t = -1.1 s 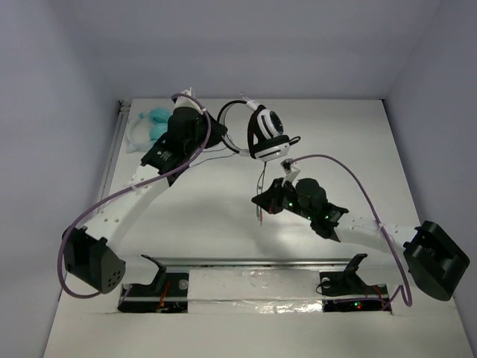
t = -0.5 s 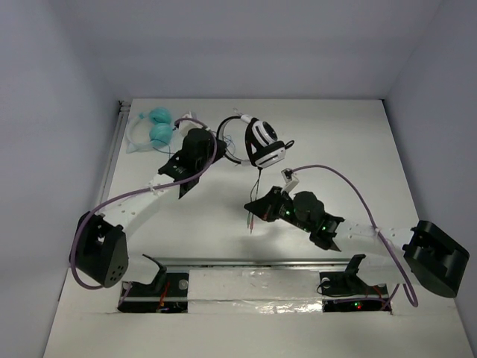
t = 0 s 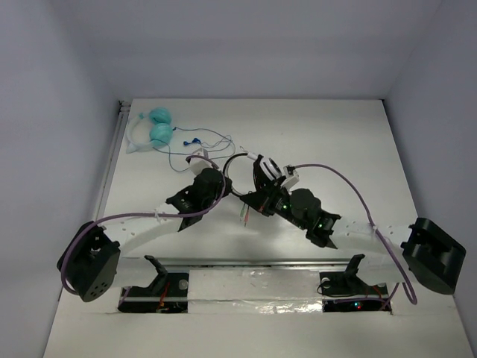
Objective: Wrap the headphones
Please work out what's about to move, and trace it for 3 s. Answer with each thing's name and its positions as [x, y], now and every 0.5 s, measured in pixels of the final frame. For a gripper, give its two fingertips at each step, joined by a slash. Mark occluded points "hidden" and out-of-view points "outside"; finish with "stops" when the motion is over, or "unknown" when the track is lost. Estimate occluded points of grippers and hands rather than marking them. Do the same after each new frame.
black and white headphones: [255, 176] [258, 188] [260, 197] [265, 197] [271, 196] [268, 197] [262, 195]
robot's left gripper: [228, 180]/[230, 179] [230, 192]/[233, 191] [232, 200]/[235, 199] [235, 203]/[238, 202] [247, 193]/[250, 192] [239, 195]/[241, 194] [218, 178]/[240, 171]
robot's right gripper: [241, 196]/[241, 196] [241, 186]/[245, 188] [238, 178]/[247, 183] [240, 172]/[250, 177] [247, 156]/[263, 161] [251, 171]/[265, 174] [286, 149]/[290, 150]

